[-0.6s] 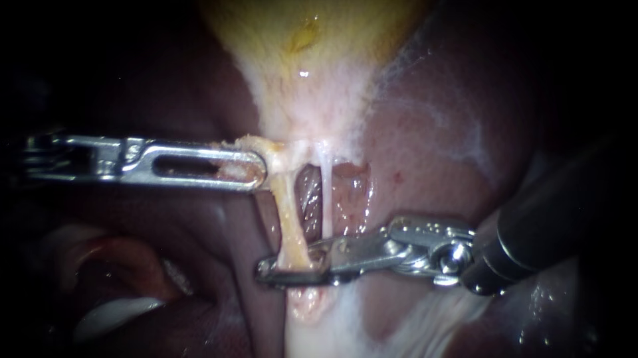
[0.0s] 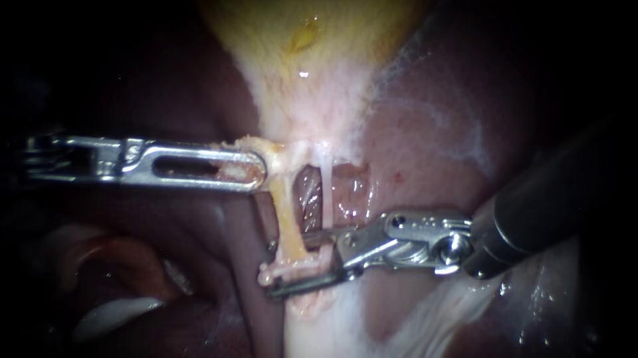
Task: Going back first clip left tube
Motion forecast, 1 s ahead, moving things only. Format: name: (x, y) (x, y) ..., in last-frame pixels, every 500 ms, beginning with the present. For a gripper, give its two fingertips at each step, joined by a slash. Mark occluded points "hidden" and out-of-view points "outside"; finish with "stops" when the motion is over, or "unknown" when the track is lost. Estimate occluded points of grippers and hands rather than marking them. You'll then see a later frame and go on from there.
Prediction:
right gripper: (271, 247)/(270, 292) (302, 228)/(295, 285) (372, 178)/(375, 242)

